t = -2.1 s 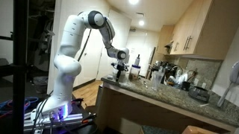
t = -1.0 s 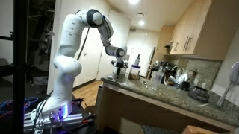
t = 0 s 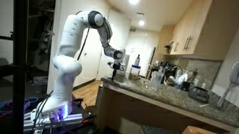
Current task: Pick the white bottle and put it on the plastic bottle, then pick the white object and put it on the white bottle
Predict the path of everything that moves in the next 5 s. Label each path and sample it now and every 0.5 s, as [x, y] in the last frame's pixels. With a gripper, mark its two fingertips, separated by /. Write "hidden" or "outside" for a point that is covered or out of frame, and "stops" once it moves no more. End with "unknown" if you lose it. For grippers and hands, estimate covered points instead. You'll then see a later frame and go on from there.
small white object: [110, 77] [110, 78] [110, 78] [110, 77] [111, 72] [113, 64] [119, 53] [126, 50] [132, 49] [135, 51] [137, 53]
gripper: [113, 79]/[113, 77] [112, 79]/[112, 77] [112, 79]/[112, 77] [112, 78]/[112, 77] [114, 73]/[114, 72] [113, 67]/[114, 66] [120, 55]/[120, 53] [124, 52]/[125, 50] [135, 50]/[137, 48] [138, 51]/[139, 50] [138, 54]/[141, 53]

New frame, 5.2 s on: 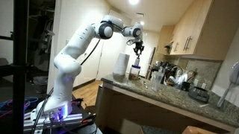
gripper: [138, 55]/[140, 54] [137, 56]/[140, 55] [137, 55]/[140, 55] [137, 57]/[141, 57] [138, 57]/[141, 57] [138, 57]/[141, 57] [139, 58]/[142, 57] [139, 58]/[142, 57] [137, 58]/[141, 58] [136, 58]/[143, 57] [138, 50]/[144, 47]

